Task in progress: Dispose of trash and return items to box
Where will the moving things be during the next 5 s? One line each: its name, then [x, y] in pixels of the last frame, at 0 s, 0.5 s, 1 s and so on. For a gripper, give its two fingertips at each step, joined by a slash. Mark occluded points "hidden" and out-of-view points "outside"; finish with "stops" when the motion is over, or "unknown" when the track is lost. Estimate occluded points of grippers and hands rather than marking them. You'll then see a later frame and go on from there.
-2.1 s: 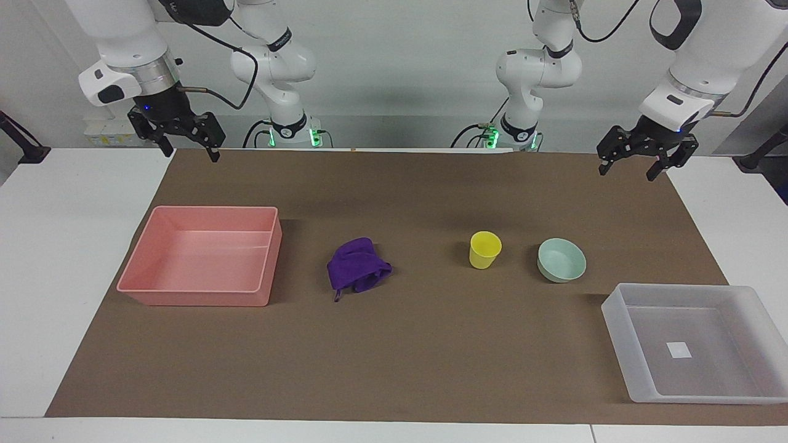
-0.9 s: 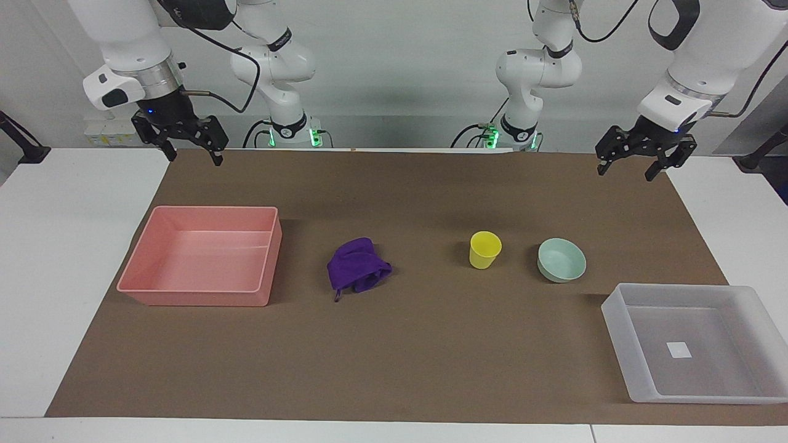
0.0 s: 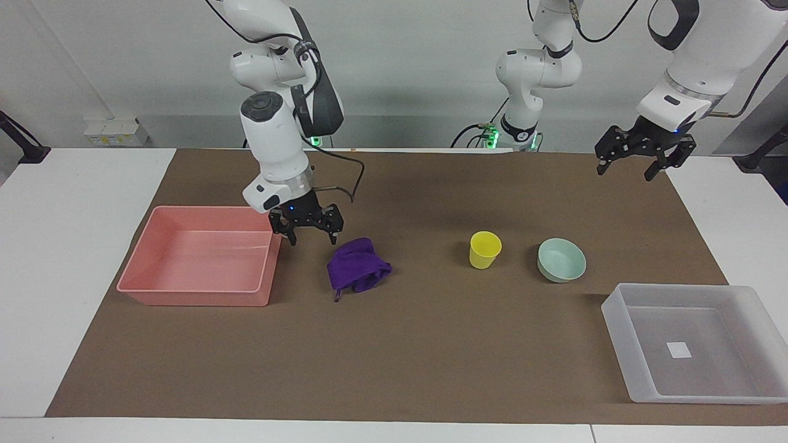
purple cloth: [358, 266] [358, 266] [358, 268] [358, 270] [355, 259] [343, 236] [260, 219] [186, 233] [211, 249] stops
mint green bowl: [561, 260] [561, 260] [561, 260] [561, 260] [561, 260] [561, 260] [561, 260] [559, 262] [563, 265] [589, 256] [651, 288]
robot's left gripper: [602, 172]/[647, 177] [601, 172]/[645, 177] [588, 186]/[631, 191] [572, 202]/[611, 207] [565, 222]/[600, 223] [567, 247]/[596, 239] [569, 259]/[593, 249] [575, 259]/[577, 257] [579, 258]/[580, 258] [606, 249]/[607, 249] [676, 280]/[676, 280]
robot's right gripper: [295, 242]/[331, 241] [319, 259]/[354, 257] [334, 268]/[367, 264] [346, 272]/[357, 271] [353, 258]/[355, 257] [335, 230]/[337, 230] [255, 216]/[257, 216] [180, 229]/[182, 229] [204, 249]/[206, 249] [197, 253]/[220, 255] [201, 232]/[238, 236]

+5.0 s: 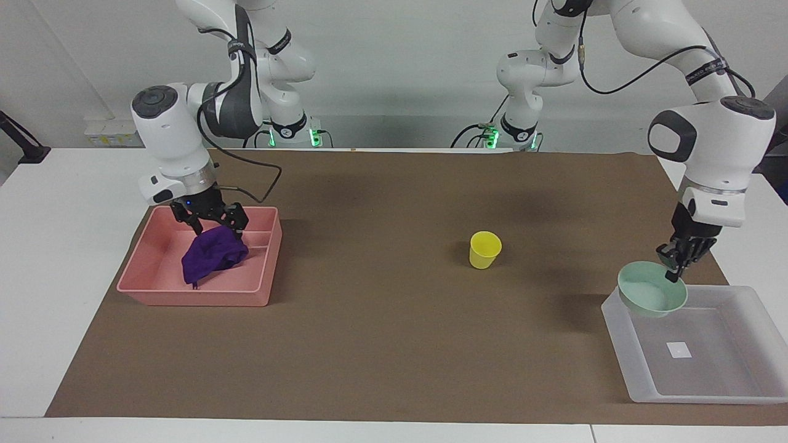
mint green bowl: [651, 288] [698, 330] [703, 355] [689, 354] [679, 349] stops
robot's left gripper: [676, 280]/[676, 280] [730, 321]/[730, 321] [724, 345]/[724, 345] [704, 344]/[705, 343] [695, 336]/[698, 334] [692, 309]/[706, 302] [637, 265]/[654, 260] [563, 252]/[585, 250] [516, 239]/[545, 240] [501, 243]/[529, 243] [486, 249]/[509, 249]
robot's right gripper: [201, 232]/[238, 236] [170, 175]/[212, 181] [156, 150]/[198, 156] [164, 154]/[207, 160] [168, 151]/[211, 156] stops

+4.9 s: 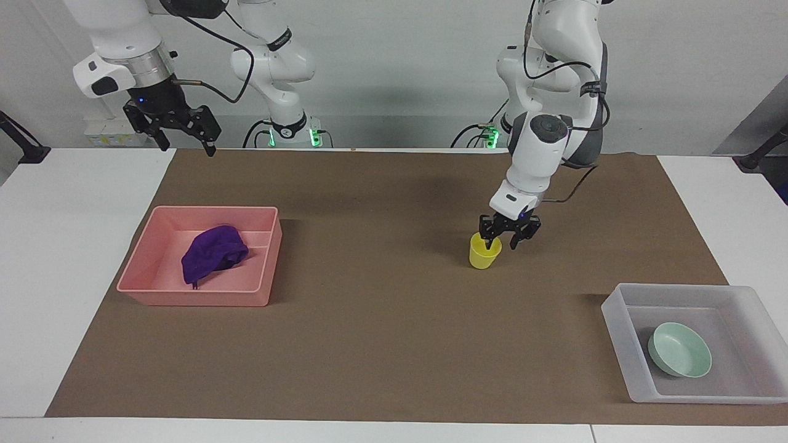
yellow cup: [485, 250] [484, 250] [524, 254] [608, 264] [672, 279] [696, 301] [703, 329] [691, 335] stops
robot's left gripper: [488, 249]/[511, 249] [496, 250]/[497, 250] [536, 253]/[537, 252] [627, 258]/[628, 258] [697, 275]/[697, 274] [722, 290]/[723, 290] [718, 319]/[718, 319] [700, 326]/[702, 326] [690, 321]/[716, 312] [644, 260]/[685, 261] [614, 224]/[658, 231]

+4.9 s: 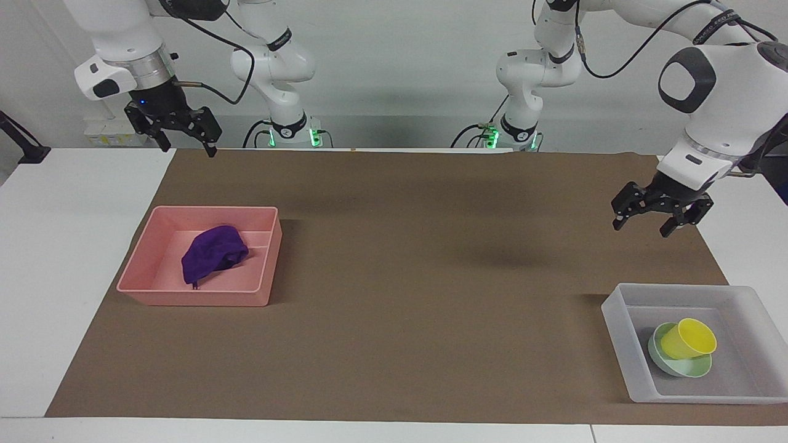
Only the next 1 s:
robot's left gripper: [619, 227]/[662, 233] [597, 201]/[642, 210] [599, 182]/[643, 189]

